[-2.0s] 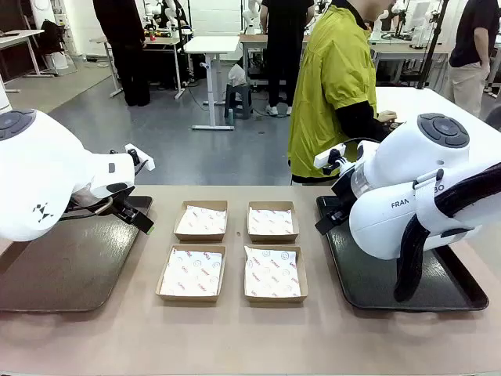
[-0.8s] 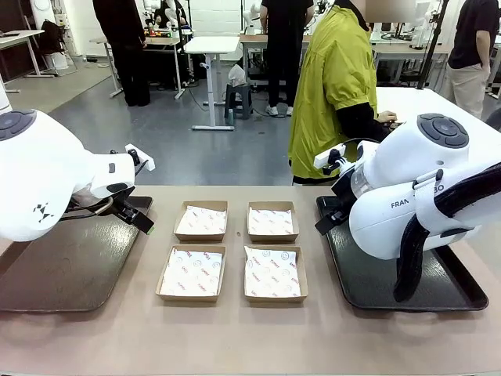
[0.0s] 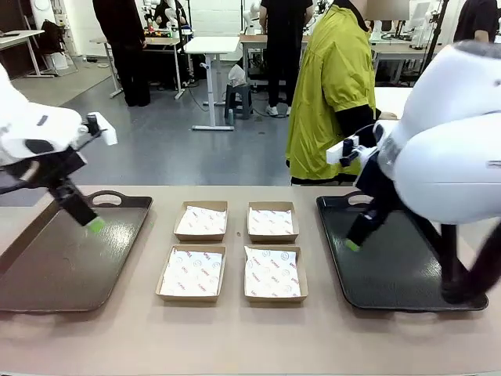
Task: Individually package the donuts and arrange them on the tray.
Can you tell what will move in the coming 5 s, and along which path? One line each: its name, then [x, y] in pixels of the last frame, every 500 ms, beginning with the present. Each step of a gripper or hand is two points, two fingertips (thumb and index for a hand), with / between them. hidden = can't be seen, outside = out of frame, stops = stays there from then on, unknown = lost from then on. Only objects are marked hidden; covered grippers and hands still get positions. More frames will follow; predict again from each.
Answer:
yellow frosted donut: hidden hidden hidden [340, 119] [308, 113] [258, 113] [233, 119] [226, 127] [212, 135] [206, 141] [206, 137]
chocolate frosted donut: hidden hidden hidden [361, 114] [337, 112] [289, 116] [265, 123] [261, 132] [252, 139] [247, 143] [246, 139]
red frosted donut: hidden hidden hidden [384, 121] [349, 120] [292, 125] [261, 134] [259, 145] [254, 153] [250, 157] [250, 152]
dark purple sprinkled donut: hidden hidden hidden [362, 127] [318, 121] [259, 123] [228, 130] [220, 141] [211, 150] [205, 157] [206, 152]
small black serving tray: hidden hidden hidden [364, 125] [330, 121] [273, 124] [245, 132] [239, 142] [231, 150] [225, 155] [226, 150]
hand on the left: [392, 119]/[398, 117] [386, 112]/[392, 110] [360, 121]/[360, 124] [331, 126]/[327, 132] [290, 115]/[284, 120] [234, 114]/[229, 119] [206, 119]/[200, 124] [194, 128]/[189, 133] [178, 137]/[173, 143] [171, 146]/[167, 150] [171, 143]/[167, 147]
hand on the right: outside outside outside [381, 112]/[388, 112] [360, 114]/[369, 117] [310, 121]/[319, 125] [285, 130]/[295, 134] [287, 139]/[296, 144] [284, 144]/[292, 150] [279, 146]/[287, 151] [278, 142]/[286, 146]
robot's left gripper: [102, 227]/[84, 202] [88, 230]/[70, 204] [79, 179]/[76, 183] [13, 130]/[38, 168] outside/[4, 176] outside stops
robot's right gripper: [373, 221]/[348, 245] [388, 220]/[363, 247] [381, 215]/[365, 214] [413, 213]/[423, 183] [448, 223]/[453, 194] [453, 219]/[457, 190] stops

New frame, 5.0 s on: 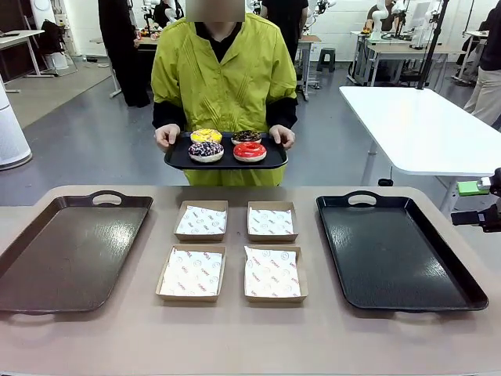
paper-lined cardboard box: [202, 221] [202, 221] [202, 221] [202, 221] [202, 221] [202, 221] [202, 221] [202, 221] [206, 206] [211, 188] [217, 170]
yellow frosted donut: [206, 137] [218, 134] [225, 132] [228, 130] [229, 129] stops
chocolate frosted donut: [246, 139] [258, 136] [263, 134] [266, 133] [266, 132] stops
red frosted donut: [250, 152] [261, 149] [266, 147] [268, 146] [268, 145] [269, 145] stops
dark purple sprinkled donut: [206, 152] [218, 148] [225, 146] [228, 144] [228, 143] stops
small black serving tray: [226, 150] [238, 148] [245, 146] [247, 145] [247, 144] stops
hand on the left: [171, 143]/[167, 147] [185, 139]/[180, 144] [193, 135]/[188, 141] [196, 134]/[191, 139] [197, 133]/[192, 137] [198, 132]/[193, 136] [199, 132]/[194, 136] [199, 132]/[194, 136] [201, 129]/[196, 134] [204, 126]/[198, 132] [206, 124]/[201, 130]
hand on the right: [278, 142]/[286, 146] [287, 139]/[296, 143] [291, 137]/[300, 142] [294, 137]/[302, 142] [296, 138]/[303, 142] stops
robot's left gripper: outside outside [118, 136]/[89, 156] [167, 182]/[133, 184] [187, 202]/[155, 201] [189, 214]/[158, 214] [178, 221]/[175, 221] [181, 220]/[180, 220] [182, 220]/[181, 220] [185, 209]/[185, 209] [194, 164]/[194, 164]

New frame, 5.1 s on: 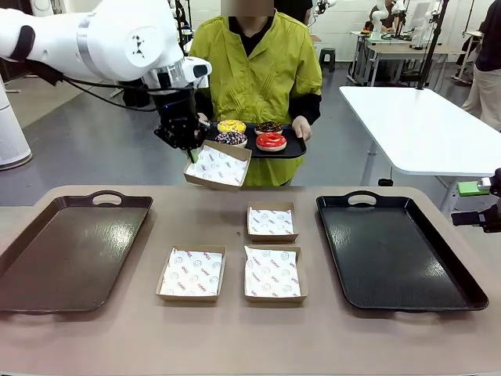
paper-lined cardboard box: [218, 166] [216, 165] [205, 156] [205, 154] [205, 153] [205, 152] [205, 153] [205, 153] [194, 152] [141, 154] [105, 177]
yellow frosted donut: [232, 127] [233, 130] [233, 132] [228, 133] [222, 133] [215, 141] [208, 156] [209, 156] [199, 155] [147, 158] [113, 180]
chocolate frosted donut: [268, 128] [270, 131] [270, 134] [270, 135] [271, 136] [272, 137] [272, 138] [265, 137] [259, 136] [260, 136] [263, 135]
red frosted donut: [271, 142] [273, 145] [273, 148] [274, 149] [274, 150] [276, 152] [278, 152] [270, 150] [264, 149] stops
dark purple sprinkled donut: [231, 141] [233, 144] [233, 147] [234, 149] [236, 150] [237, 152] [238, 153] [231, 150] [225, 148] stops
small black serving tray: [250, 141] [251, 144] [252, 146] [253, 147] [253, 149] [255, 150] [255, 151] [249, 149] [243, 148] stops
hand on the left: [207, 123]/[201, 129] [218, 117]/[214, 123] [218, 136]/[234, 136] [211, 133]/[229, 134] [204, 131]/[224, 133] [198, 136]/[217, 138] [195, 146]/[206, 151] [194, 141]/[196, 146] [194, 138]/[188, 143] stops
hand on the right: [299, 136]/[305, 140] [301, 139]/[307, 142] [301, 141]/[307, 143] [301, 142]/[307, 144] [301, 143]/[307, 145] [302, 144]/[309, 145] [303, 144]/[309, 145] [296, 143]/[302, 144] [290, 142]/[297, 143] [290, 141]/[297, 143] [294, 140]/[300, 143]
robot's left gripper: [194, 159]/[194, 159] [194, 161]/[194, 161] [182, 151]/[181, 151] [182, 146]/[182, 146] [182, 146]/[182, 146] [182, 146]/[182, 146] [182, 146]/[182, 146] [182, 146]/[182, 146] [177, 144]/[177, 144] [114, 147]/[114, 148] [75, 175]/[75, 175]
robot's right gripper: [453, 219]/[457, 190] [453, 219]/[457, 190] [453, 219]/[457, 190] [453, 219]/[457, 190] [453, 219]/[457, 190] [453, 219]/[457, 190] [453, 219]/[457, 190] [453, 219]/[457, 190] [446, 211]/[446, 182] [369, 147]/[349, 120] [332, 175]/[303, 160]

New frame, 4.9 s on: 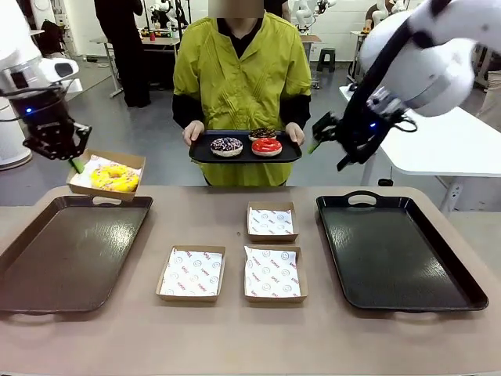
paper-lined cardboard box: [106, 175] [101, 183] [96, 190] [92, 196] [93, 199] [94, 202] [101, 203] [108, 206] [116, 211] stops
yellow frosted donut: [114, 179] [109, 186] [104, 194] [100, 201] [101, 204] [102, 207] [107, 208] [113, 212] [121, 215] [122, 217] [120, 219]
robot's left gripper: [80, 170]/[80, 170] [66, 190]/[65, 190] [64, 192]/[64, 192] [65, 192]/[64, 192] [69, 196]/[68, 196] [70, 196]/[69, 196] [78, 197]/[77, 197] [86, 200]/[86, 200] [97, 205]/[96, 205] [96, 206]/[96, 206] [105, 204]/[82, 204]
robot's right gripper: [337, 168]/[310, 152] [315, 192]/[285, 181] [314, 194]/[284, 184] [314, 195]/[284, 185] [312, 216]/[280, 211] [309, 223]/[278, 221] [311, 220]/[280, 219] [311, 220]/[280, 219] [311, 220]/[280, 219] [310, 222]/[281, 220] [296, 224]/[293, 224]

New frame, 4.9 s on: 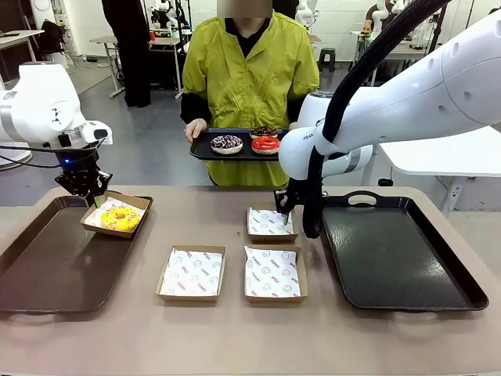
paper-lined cardboard box: [272, 221] [271, 222] [271, 222] [269, 201] [279, 164] [285, 165] stops
chocolate frosted donut: [264, 133] [264, 133] [265, 134] [265, 134] [265, 132] [263, 133] [264, 135] [272, 140] [279, 150] [285, 166] [285, 166]
hand on the left: [195, 136]/[191, 142] [195, 137]/[191, 142] [196, 138]/[192, 143] [196, 138]/[192, 143] [197, 131]/[189, 146] [244, 127]/[250, 129] [257, 141]/[270, 138] [264, 147]/[278, 143] [268, 154]/[282, 149] [268, 161]/[280, 156] [210, 149]/[209, 152]
robot's left gripper: [108, 203]/[78, 202] [108, 202]/[77, 201] [109, 199]/[77, 199] [96, 182]/[63, 193] [27, 157]/[10, 191] outside outside stops
robot's right gripper: [296, 224]/[293, 224] [294, 225]/[292, 225] [294, 224]/[294, 224] [294, 199]/[294, 199] [305, 162]/[305, 162] [310, 163]/[310, 163] stops

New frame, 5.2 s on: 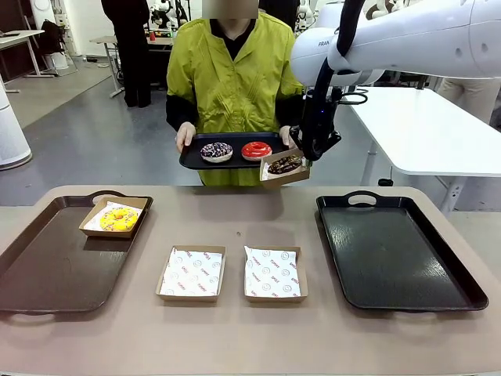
paper-lined cardboard box: [285, 168] [310, 171] [355, 186] [371, 200] [369, 208] [369, 208] [369, 208] [369, 208] [354, 212] [349, 212] [351, 216]
chocolate frosted donut: [285, 166] [305, 170] [348, 187] [364, 200] [362, 208] [362, 208] [362, 208] [362, 208] [347, 212] [343, 212] [343, 215]
red frosted donut: [256, 151] [252, 150] [252, 148] [257, 146] [263, 146] [267, 146] stops
dark purple sprinkled donut: [216, 152] [211, 151] [212, 149] [216, 147] [222, 146] [226, 146] stops
small black serving tray: [236, 151] [231, 150] [231, 149] [236, 148] [243, 147] [246, 147] stops
hand on the left: [187, 144]/[181, 150] [180, 145]/[174, 151] [180, 144]/[174, 150] [185, 143]/[179, 148] [192, 142]/[186, 146] [196, 141]/[191, 146] stops
hand on the right: [286, 143]/[292, 147] [280, 142]/[287, 147] [282, 140]/[288, 145] [287, 140]/[294, 144] [294, 140]/[301, 145] [299, 141]/[304, 146] stops
robot's left gripper: outside outside [28, 141]/outside [96, 181]/[54, 196] [146, 206]/[103, 213] [174, 239]/[134, 243] [178, 246]/[138, 250] [177, 246]/[137, 249] [179, 254]/[139, 257] [180, 267]/[142, 266] [167, 270]/[166, 270]
robot's right gripper: [309, 165]/[309, 165] [333, 166]/[332, 166] [389, 181]/[389, 181] [397, 201]/[396, 201] [395, 205]/[395, 205] [395, 204]/[395, 204] [395, 204]/[395, 204] [394, 205]/[394, 205] [378, 210]/[378, 210] [374, 210]/[373, 210] [388, 209]/[361, 206]

